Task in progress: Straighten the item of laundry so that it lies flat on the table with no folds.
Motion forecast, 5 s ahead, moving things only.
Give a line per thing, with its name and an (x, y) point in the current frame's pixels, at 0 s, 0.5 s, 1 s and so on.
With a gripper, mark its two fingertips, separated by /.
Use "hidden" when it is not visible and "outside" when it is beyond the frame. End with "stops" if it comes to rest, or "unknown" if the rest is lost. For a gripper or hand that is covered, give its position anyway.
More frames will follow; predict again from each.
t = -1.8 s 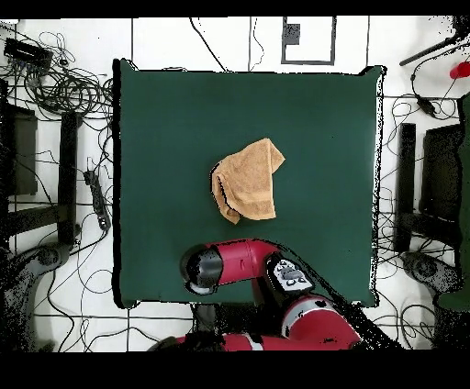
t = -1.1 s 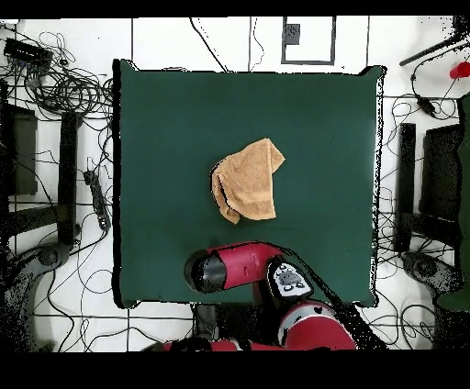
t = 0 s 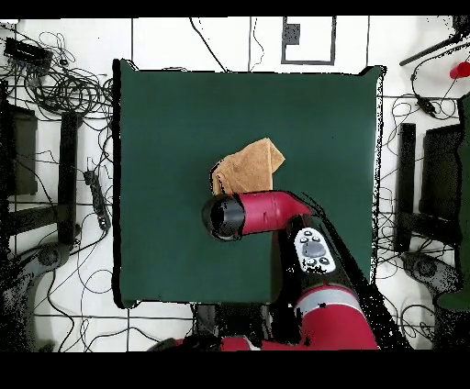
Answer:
gripper: (229, 214)/(243, 218) (250, 201)/(263, 207) (253, 199)/(266, 205) (253, 198)/(266, 204) (255, 198)/(268, 205) (254, 196)/(267, 203) (252, 184)/(266, 192) (256, 175)/(270, 183) (257, 163)/(271, 171) (253, 164)/(266, 171) (246, 173)/(259, 180)

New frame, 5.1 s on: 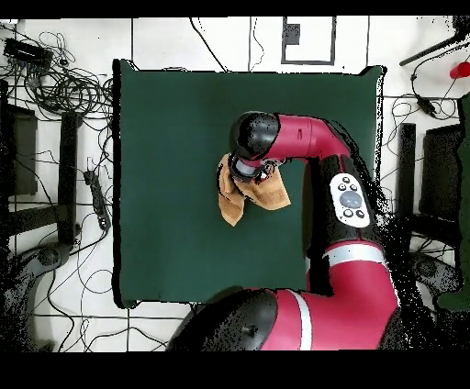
gripper: (245, 175)/(258, 181) (240, 178)/(253, 184) (240, 177)/(253, 184) (241, 177)/(253, 184) (241, 177)/(253, 183) (241, 173)/(254, 179) (241, 172)/(254, 178) (242, 171)/(255, 177) (243, 171)/(256, 177) (251, 171)/(251, 171) (251, 169)/(251, 169)

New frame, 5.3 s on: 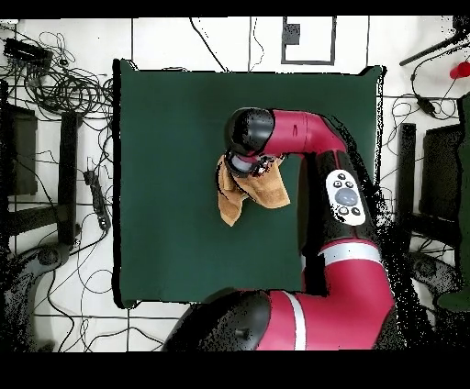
gripper: (249, 171)/(249, 171) (244, 168)/(244, 168) (242, 163)/(242, 163) (235, 158)/(235, 158) (232, 172)/(232, 172) (219, 202)/(219, 202) (220, 210)/(220, 210) (227, 205)/(227, 205) (237, 194)/(237, 194) stops

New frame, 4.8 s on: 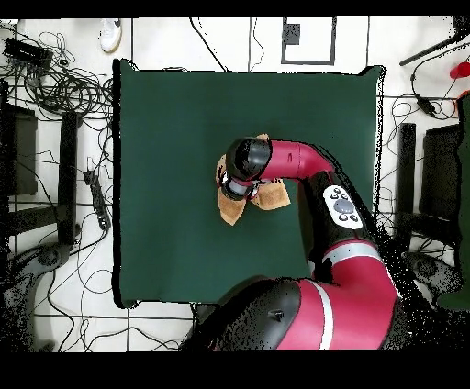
gripper: (239, 195)/(239, 195) (239, 195)/(239, 195) (239, 194)/(239, 194) (240, 194)/(240, 194) (244, 187)/(244, 187) (247, 181)/(247, 181) (246, 182)/(246, 182) (246, 182)/(246, 182) (243, 181)/(250, 184) (240, 180)/(253, 186) (240, 179)/(253, 186)

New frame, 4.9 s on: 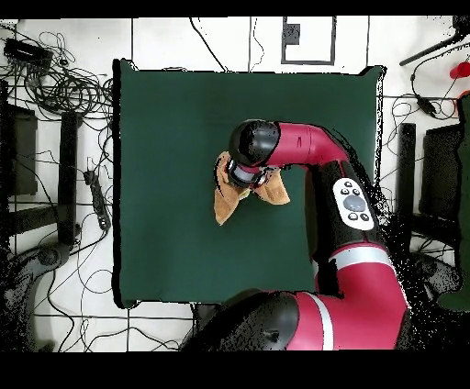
gripper: (240, 179)/(253, 186) (241, 179)/(254, 185) (242, 174)/(255, 181) (236, 166)/(249, 174) (234, 158)/(248, 166) (227, 147)/(240, 155) (201, 141)/(215, 148) (197, 153)/(210, 159) (216, 163)/(230, 170) (222, 155)/(236, 163) (204, 157)/(218, 164)

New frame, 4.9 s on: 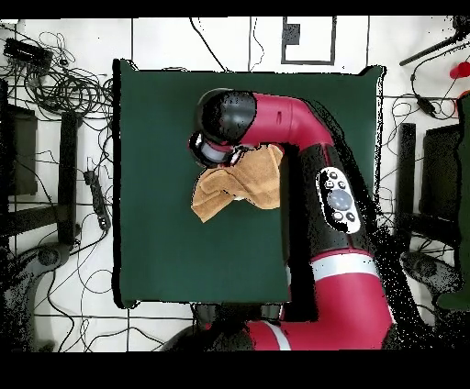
gripper: (207, 156)/(221, 163) (195, 164)/(209, 170) (196, 170)/(211, 176) (199, 171)/(212, 178) (207, 173)/(220, 180) (212, 179)/(224, 186) (218, 183)/(218, 183) (218, 183)/(218, 183) (218, 182)/(218, 182) (218, 181)/(218, 181) (220, 176)/(220, 176)

